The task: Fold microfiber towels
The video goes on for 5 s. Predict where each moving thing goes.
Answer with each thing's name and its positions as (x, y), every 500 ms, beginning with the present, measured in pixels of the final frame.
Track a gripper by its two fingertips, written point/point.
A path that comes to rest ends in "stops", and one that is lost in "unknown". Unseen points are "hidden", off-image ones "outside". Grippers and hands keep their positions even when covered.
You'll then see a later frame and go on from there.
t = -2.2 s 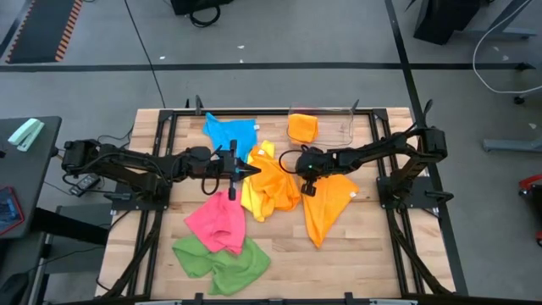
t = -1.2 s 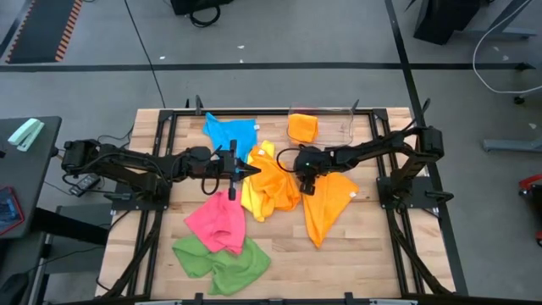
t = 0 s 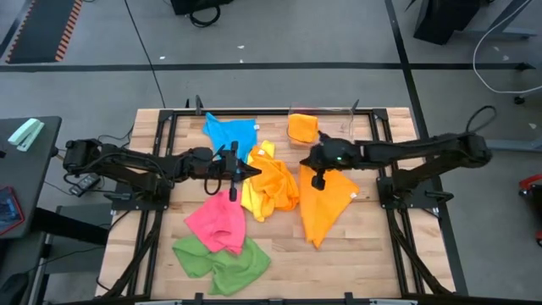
orange microfiber towel: (324, 200) (308, 181) (305, 176) (303, 171) (303, 172) (310, 166) (319, 161) (309, 180) (305, 206) (310, 228) (301, 219)
robot's left gripper: (263, 172)/(263, 173) (276, 174)/(276, 183) (278, 173)/(279, 185) (279, 186)/(279, 195) (279, 191)/(279, 194) (283, 173)/(283, 173) (287, 132)/(287, 133) (282, 184)/(281, 186) (283, 215)/(282, 216) (278, 203)/(278, 205) (272, 184)/(272, 186)
robot's right gripper: (301, 162)/(301, 162) (301, 136)/(301, 136) (292, 135)/(292, 135) (294, 135)/(295, 135) (295, 136)/(295, 135) (320, 128)/(320, 127) (352, 103)/(352, 103) (340, 174)/(340, 174) (344, 223)/(344, 223) (361, 205)/(361, 204) (336, 177)/(336, 177)

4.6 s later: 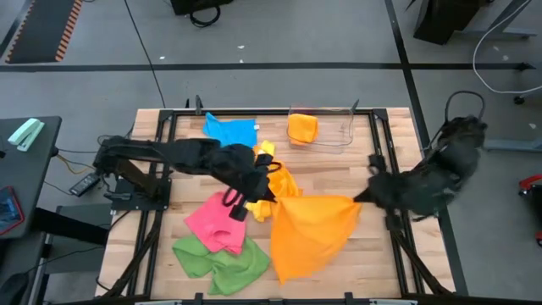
orange microfiber towel: (311, 232) (298, 215) (297, 215) (297, 217) (297, 218) (297, 218) (297, 218) (298, 219) (298, 221) stops
robot's left gripper: (277, 202)/(277, 202) (269, 181)/(269, 182) (266, 191)/(265, 193) (268, 204)/(267, 208) (268, 210)/(264, 219) (267, 210)/(265, 216) (264, 210)/(264, 211) (267, 220)/(267, 220) (270, 230)/(270, 231) (275, 245)/(275, 246) (274, 258)/(273, 260)
robot's right gripper: (354, 201)/(354, 201) (331, 173)/(331, 173) (323, 176)/(323, 176) (324, 186)/(324, 186) (320, 186)/(320, 185) (319, 186)/(319, 186) (318, 186)/(318, 186) (323, 193)/(323, 193) (329, 197)/(329, 197) (333, 214)/(333, 214) (333, 221)/(333, 221)

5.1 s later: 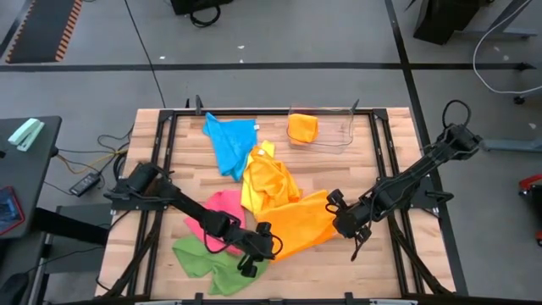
orange microfiber towel: (301, 224) (301, 224) (301, 224) (301, 224) (301, 224) (300, 224) (298, 224) (302, 226) (309, 230) (316, 231) (319, 228)
robot's left gripper: (274, 259)/(274, 260) (273, 259)/(273, 261) (274, 260)/(272, 265) (273, 238)/(272, 246) (269, 240)/(268, 247) (268, 241)/(267, 248) (269, 242)/(268, 249) (273, 235)/(271, 241) (272, 230)/(271, 236) (276, 238)/(275, 245) (275, 244)/(272, 251)
robot's right gripper: (334, 222)/(334, 222) (338, 227)/(336, 225) (348, 232)/(344, 225) (323, 218)/(321, 213) (319, 198)/(319, 193) (320, 183)/(321, 178) (308, 216)/(308, 211) (299, 242)/(298, 237) (287, 260)/(285, 255) (331, 260)/(328, 255) (322, 279)/(319, 270)

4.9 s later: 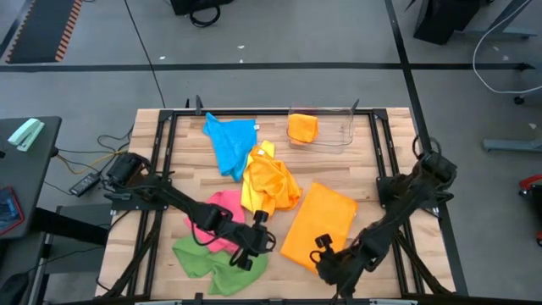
robot's left gripper: (275, 244)/(272, 251) (275, 243)/(272, 250) (275, 243)/(272, 250) (279, 249)/(273, 257) (285, 245)/(279, 253) (288, 250)/(280, 255) (286, 253)/(282, 255) (281, 258)/(281, 259) (291, 248)/(291, 249) (302, 231)/(301, 232) (305, 220)/(304, 221)
robot's right gripper: (319, 275)/(316, 268) (327, 282)/(323, 271) (325, 277)/(324, 274) (323, 272)/(323, 271) (323, 272)/(323, 271) (322, 272)/(322, 272) (322, 273)/(322, 273) (320, 286)/(320, 286) (324, 279)/(324, 278) (333, 260)/(333, 259) (339, 248)/(339, 248)

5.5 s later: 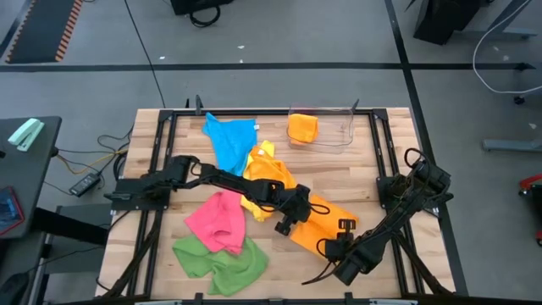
robot's left gripper: (306, 215)/(304, 219) (313, 203)/(309, 212) (315, 195)/(314, 204) (317, 193)/(317, 202) (315, 195)/(315, 203) (314, 203)/(314, 203) (313, 203)/(312, 204) (311, 203)/(311, 204) (314, 200)/(314, 201) (310, 214)/(309, 216) (308, 217)/(308, 218)
robot's right gripper: (339, 249)/(339, 242) (341, 240)/(342, 230) (352, 224)/(357, 215) (352, 224)/(359, 215) (350, 225)/(356, 215) (349, 225)/(356, 215) (350, 222)/(357, 213) (353, 219)/(354, 218) (354, 219)/(355, 219) (342, 230)/(342, 230) (342, 236)/(342, 236)

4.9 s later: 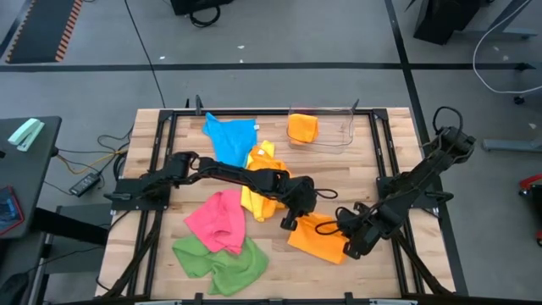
orange microfiber towel: (319, 236) (318, 241) (317, 245) stops
robot's left gripper: (308, 215)/(308, 216) (306, 229)/(305, 230) (299, 241)/(298, 242) (298, 244)/(296, 247) (298, 243)/(293, 250) (298, 245)/(295, 251) (304, 246)/(301, 252) (308, 244)/(305, 249) (310, 245)/(308, 249) (309, 246)/(307, 251) (308, 250)/(306, 254)
robot's right gripper: (343, 234)/(343, 234) (340, 245)/(340, 245) (339, 261)/(339, 260) (338, 264)/(338, 262) (338, 268)/(339, 259) (341, 271)/(341, 262) (321, 243)/(322, 232) (322, 234)/(324, 225) stops

